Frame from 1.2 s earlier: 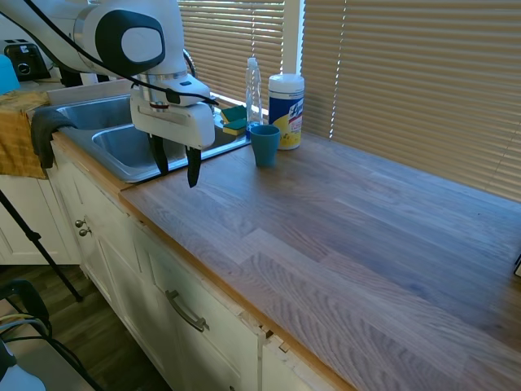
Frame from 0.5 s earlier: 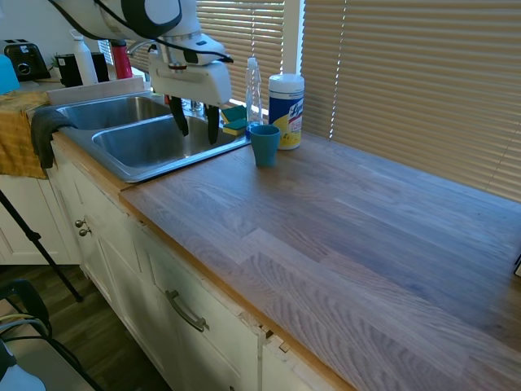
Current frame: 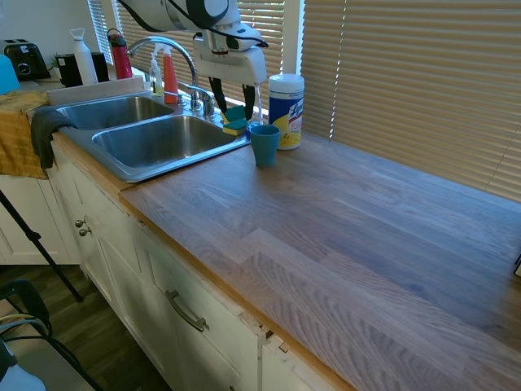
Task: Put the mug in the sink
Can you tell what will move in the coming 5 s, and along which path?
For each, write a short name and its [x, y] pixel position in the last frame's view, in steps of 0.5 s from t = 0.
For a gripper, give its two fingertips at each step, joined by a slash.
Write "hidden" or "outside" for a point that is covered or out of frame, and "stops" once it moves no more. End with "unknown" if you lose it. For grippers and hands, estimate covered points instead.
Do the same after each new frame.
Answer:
teal mug: [265, 146] [265, 146] [265, 146] [265, 146] [264, 145] [250, 135] [218, 121] [204, 147] [195, 163] hidden hidden
gripper: [250, 117]/[228, 110] [263, 134]/[242, 127] [264, 146]/[244, 139] [259, 145]/[247, 141] [258, 144]/[253, 142] [253, 135]/[252, 135] [197, 112]/[197, 112] [190, 146]/[190, 146] [189, 167]/[189, 167] [188, 174]/[187, 174] [191, 171]/[187, 170]

